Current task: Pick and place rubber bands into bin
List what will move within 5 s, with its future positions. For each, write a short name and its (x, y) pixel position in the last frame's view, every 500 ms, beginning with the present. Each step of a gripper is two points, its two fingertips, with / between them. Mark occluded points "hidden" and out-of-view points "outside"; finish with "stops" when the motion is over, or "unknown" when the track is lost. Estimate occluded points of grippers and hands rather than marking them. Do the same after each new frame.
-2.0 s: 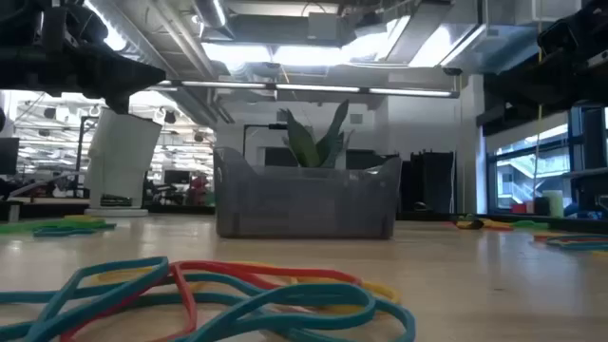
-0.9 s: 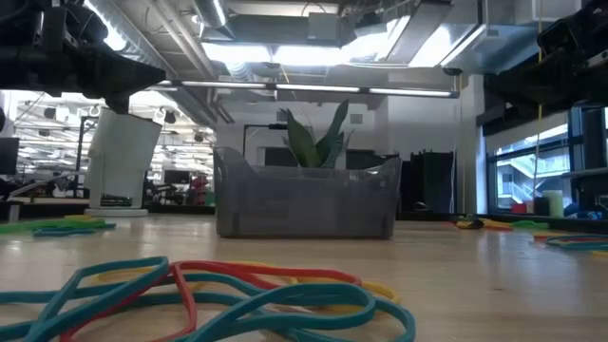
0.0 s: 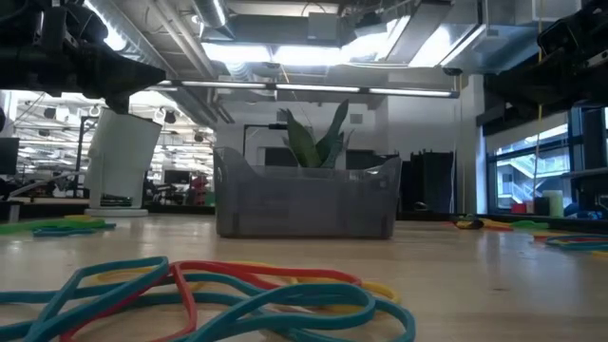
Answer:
small black object: (469, 224) (469, 224) (469, 224) (469, 224) (469, 224) (469, 224) (469, 224) (469, 224) (469, 224) (469, 199) (468, 172)
robot's right gripper: (489, 82)/(486, 84) (488, 80)/(486, 82) (484, 46)/(482, 49) (476, 38)/(476, 39) (462, 74)/(462, 74) (440, 106)/(440, 107) (465, 176)/(460, 174) (472, 215)/(458, 209) (473, 235)/(460, 229) (467, 235)/(467, 235) (466, 188)/(466, 188)

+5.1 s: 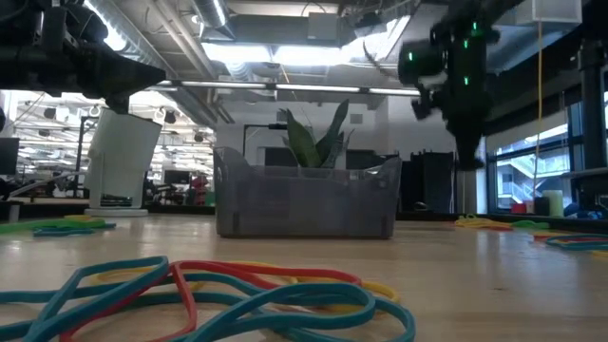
small black object: (468, 164) (394, 75) (322, 66) (297, 146) (297, 169) (294, 199) (291, 223) stops
robot's left gripper: (164, 77)/(164, 76) (164, 77)/(164, 76) (164, 77)/(164, 76) (164, 77)/(164, 76) (164, 77)/(164, 76) (164, 77)/(164, 76) (164, 77)/(164, 76) (163, 74)/(163, 74) (170, 74)/(170, 74) (186, 89)/(186, 89) (125, 139)/(128, 139)
robot's right gripper: (462, 165)/(462, 165) (391, 65)/(391, 65) (303, 69)/(303, 69) (295, 159)/(295, 159) (292, 169)/(296, 170) (290, 168)/(297, 171) (289, 166)/(296, 169) (295, 88)/(295, 89) (390, 68)/(390, 68) (473, 124)/(473, 124) (472, 122)/(472, 123)

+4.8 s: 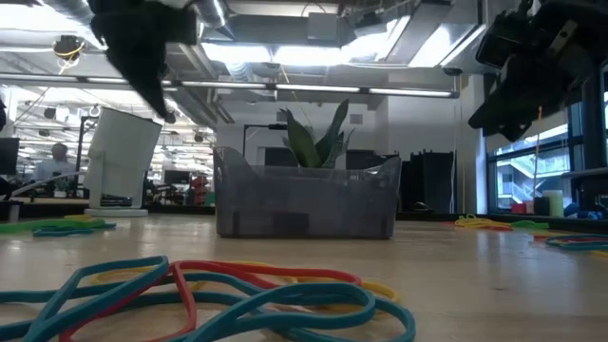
yellow rubber band: (60, 219) (60, 219) (60, 219) (58, 218) (60, 219) (60, 219) (60, 219) (55, 218) (54, 217) (107, 172) (163, 124)
robot's left gripper: (163, 121)/(162, 120) (91, 154)/(103, 156) (55, 203)/(71, 208) (53, 230)/(63, 232) (67, 216)/(67, 216) (82, 175)/(82, 175) (53, 204)/(65, 207) (41, 232)/(45, 233) (57, 209)/(57, 209) (106, 163)/(107, 163) (170, 91)/(170, 91)
robot's right gripper: (472, 122)/(472, 123) (467, 114)/(467, 115) (461, 103)/(461, 103) (461, 103)/(461, 103) (461, 103)/(461, 103) (460, 101)/(460, 102) stops

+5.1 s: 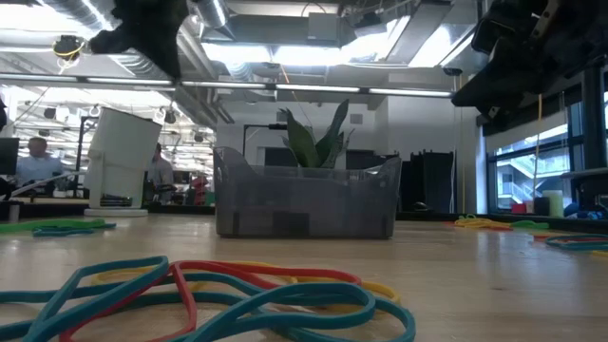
yellow rubber band: (175, 114) (205, 75) (250, 42) (295, 81) (307, 158) (310, 187) (310, 226) stops
robot's left gripper: (178, 79)/(178, 79) (212, 34)/(212, 34) outside (300, 41)/(301, 41) (309, 138)/(310, 138) (306, 176)/(308, 176) (305, 170)/(312, 168) (306, 109)/(306, 109) (229, 84)/(229, 84) (160, 100)/(160, 100) (144, 113)/(144, 113)
robot's right gripper: (454, 100)/(454, 101) (455, 103)/(455, 104) (457, 107)/(456, 107) (457, 107)/(457, 108) (460, 113)/(460, 113) (465, 120)/(465, 120) (470, 127)/(470, 128) (468, 125)/(468, 126) (463, 116)/(462, 116) (445, 69)/(445, 69) (525, 73)/(526, 74)

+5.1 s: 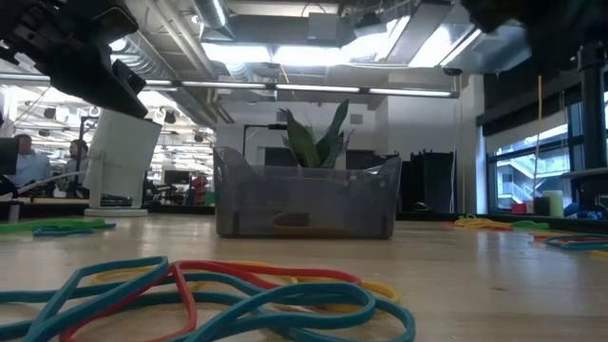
yellow rubber band: (310, 226) (310, 226) (310, 226) (310, 226) (310, 226) (310, 226) (310, 226) (310, 226) (308, 223) (305, 214) (315, 221)
small black object: hidden hidden hidden hidden hidden hidden (434, 42) (293, 94) (306, 190) (313, 211) (320, 218)
robot's right gripper: (554, 73)/(556, 74) outside outside outside outside outside (415, 60)/(415, 60) (281, 104)/(281, 104) (299, 214)/(299, 214) (301, 222)/(301, 222) (317, 223)/(317, 223)

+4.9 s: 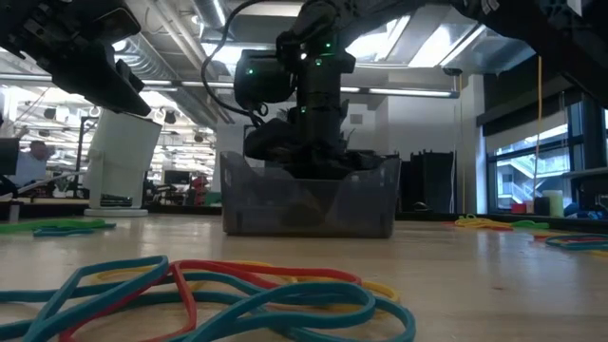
red rubber band: (205, 295) (205, 295) (205, 295) (205, 295) (205, 295) (205, 295) (205, 295) (199, 286) (193, 277) (179, 274) (190, 291)
teal rubber band: (103, 300) (103, 300) (103, 300) (103, 300) (103, 300) (103, 300) (103, 300) (100, 302) (97, 305) (87, 303) (89, 299)
robot's left gripper: (148, 111)/(147, 111) (143, 111)/(142, 110) (143, 110)/(143, 110) (149, 91)/(149, 91) (206, 58)/(206, 58) (262, 75)/(262, 75) (162, 176)/(160, 175) (178, 227)/(156, 230) (163, 272)/(137, 279) (150, 266)/(123, 271) (150, 237)/(125, 238)
robot's right gripper: (315, 224)/(315, 224) (322, 196)/(322, 196) (316, 194)/(326, 194) (342, 109)/(348, 112) (448, 63)/(447, 70) (529, 132)/(527, 135) (542, 125)/(541, 126) stops

